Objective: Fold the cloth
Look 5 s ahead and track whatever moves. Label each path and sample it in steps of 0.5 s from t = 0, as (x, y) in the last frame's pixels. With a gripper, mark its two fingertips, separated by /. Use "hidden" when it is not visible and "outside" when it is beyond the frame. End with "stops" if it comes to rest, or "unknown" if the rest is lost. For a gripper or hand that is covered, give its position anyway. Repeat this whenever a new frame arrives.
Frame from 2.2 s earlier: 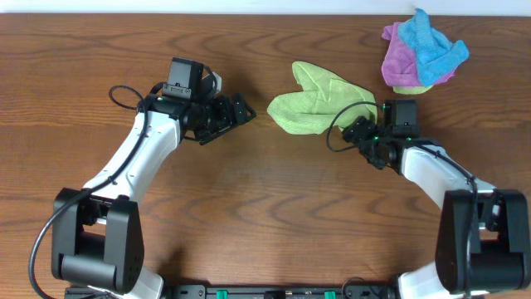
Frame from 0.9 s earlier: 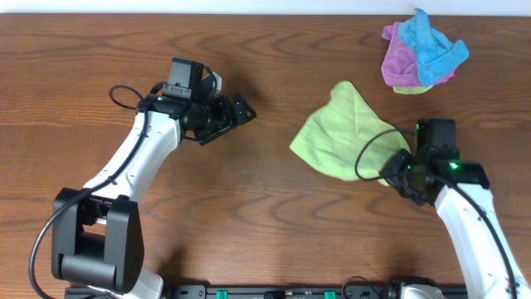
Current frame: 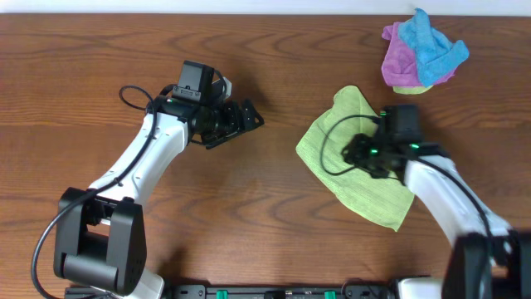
green cloth: (361, 159) (361, 159) (354, 159) (316, 155) (293, 155) (293, 155) (293, 155) (293, 155) (293, 154) (295, 149) (304, 135)
robot's left gripper: (234, 134)/(262, 121) (228, 139)/(258, 128) (216, 137)/(244, 124) (203, 133)/(230, 118) (195, 131)/(221, 115) stops
robot's right gripper: (341, 151)/(356, 159) (305, 136)/(323, 142) (306, 138)/(309, 139) (261, 149)/(261, 149) (232, 148)/(250, 145) (285, 119)/(305, 112) (310, 126)/(330, 114) (304, 137)/(323, 124) (306, 129)/(306, 129) (333, 105)/(333, 105) (350, 84)/(350, 84)

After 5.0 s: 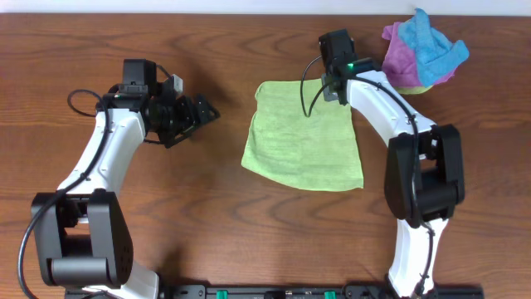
green cloth: (304, 135) (317, 121) (319, 118) stops
robot's left gripper: (192, 131)/(218, 114) (192, 131)/(218, 114) (192, 131)/(218, 114) (192, 131)/(219, 114) (203, 139)/(226, 121) (224, 151)/(248, 137) (243, 149)/(268, 133) (248, 149)/(270, 129) (265, 149)/(285, 128) (271, 152)/(286, 136) (267, 154)/(287, 137)
robot's right gripper: (350, 84)/(350, 84) (362, 70)/(362, 70) (359, 65)/(385, 65) (333, 57)/(375, 58) (362, 105)/(409, 114) (385, 169)/(421, 191) (361, 155)/(384, 177) (361, 151)/(381, 173) (363, 150)/(382, 172) (360, 153)/(379, 176) (360, 152)/(379, 177)

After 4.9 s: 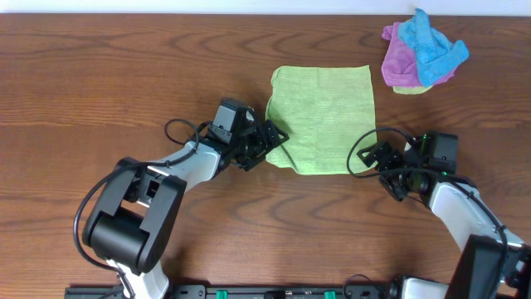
green cloth: (321, 120) (322, 120) (322, 120) (322, 120) (319, 121) (305, 136) (293, 147) (282, 156) (280, 152) (282, 138) (281, 129)
robot's left gripper: (267, 154)/(287, 137) (272, 155)/(292, 143) (280, 155)/(280, 155) (279, 155)/(280, 155) (276, 160)/(277, 159) (258, 174)/(258, 174) (249, 190)/(250, 189) (241, 204)/(242, 204) (238, 195)/(239, 195) (241, 162)/(241, 162) (237, 134)/(238, 133)
robot's right gripper: (360, 152)/(380, 177) (360, 152)/(379, 177) (360, 153)/(379, 177) (354, 151)/(372, 170) (362, 160)/(362, 160) (344, 183)/(344, 183) (341, 193)/(341, 193) (335, 201)/(335, 201) (333, 179)/(333, 179) (337, 156)/(337, 156) (334, 131)/(334, 131)

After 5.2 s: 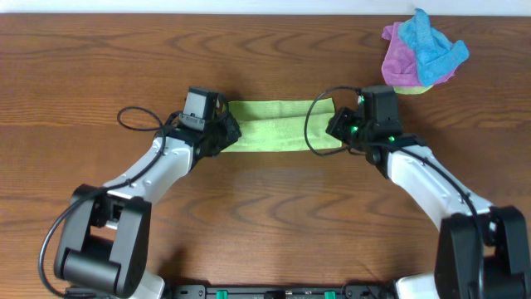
robot's left gripper: (236, 130)/(237, 129) (239, 109)/(240, 109) (236, 103)/(237, 103) (238, 104)/(238, 103) (225, 104)/(237, 97) (216, 108)/(236, 97) (213, 99)/(228, 91) (233, 97)/(233, 97) (244, 110)/(244, 110) stops
robot's right gripper: (332, 121)/(332, 121) (334, 111)/(334, 111) (330, 110)/(330, 110) (331, 107)/(331, 107) (333, 103)/(338, 106) (330, 106)/(341, 111) (333, 108)/(344, 113) (336, 119)/(354, 131) (330, 125)/(346, 139) (326, 121)/(339, 135) (327, 119)/(329, 121)

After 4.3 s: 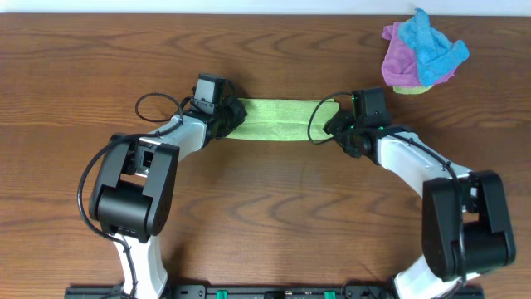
green cloth: (280, 120) (279, 118) (278, 116) (265, 118) (258, 115) (253, 115) (248, 114) (245, 110) (241, 109) (238, 111) (237, 114)
robot's left gripper: (243, 113)/(243, 113) (243, 113)/(243, 113) (243, 113)/(243, 113) (243, 113)/(243, 113) (242, 113)/(243, 112) (239, 111)/(239, 111) (225, 113)/(226, 112) (223, 112)/(224, 112) (202, 105)/(203, 105) (173, 102)/(173, 102) (151, 95)/(152, 95)
robot's right gripper: (328, 123)/(342, 138) (325, 117)/(332, 126) (323, 110)/(323, 110) (293, 107)/(293, 107) (275, 94)/(275, 94) (262, 103)/(262, 103) (257, 96)/(257, 96) (254, 86)/(254, 86) (239, 91)/(239, 91) (223, 103)/(223, 103) (212, 109)/(222, 110)

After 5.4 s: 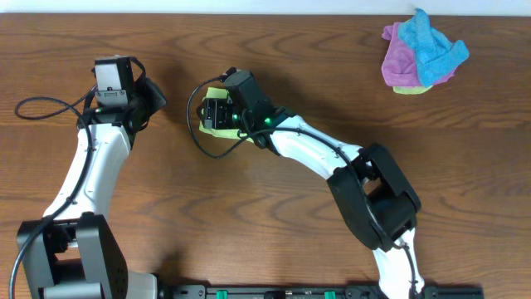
green cloth: (233, 115) (233, 115) (233, 115) (233, 115) (233, 115) (233, 115) (233, 115) (234, 114) (225, 103) (200, 82) (174, 60)
robot's left gripper: (151, 95)/(152, 95) (142, 111)/(169, 92) (146, 121)/(175, 99) (161, 131)/(188, 109) (184, 144)/(209, 121) (206, 153)/(223, 126) (215, 147)/(227, 119) (223, 133)/(233, 105) (226, 125)/(229, 120) (214, 110)/(214, 110) (166, 61)/(167, 60)
robot's right gripper: (198, 109)/(223, 110) (236, 99)/(271, 97) (331, 130)/(371, 123) (372, 189)/(416, 187) (379, 187)/(425, 188) stops

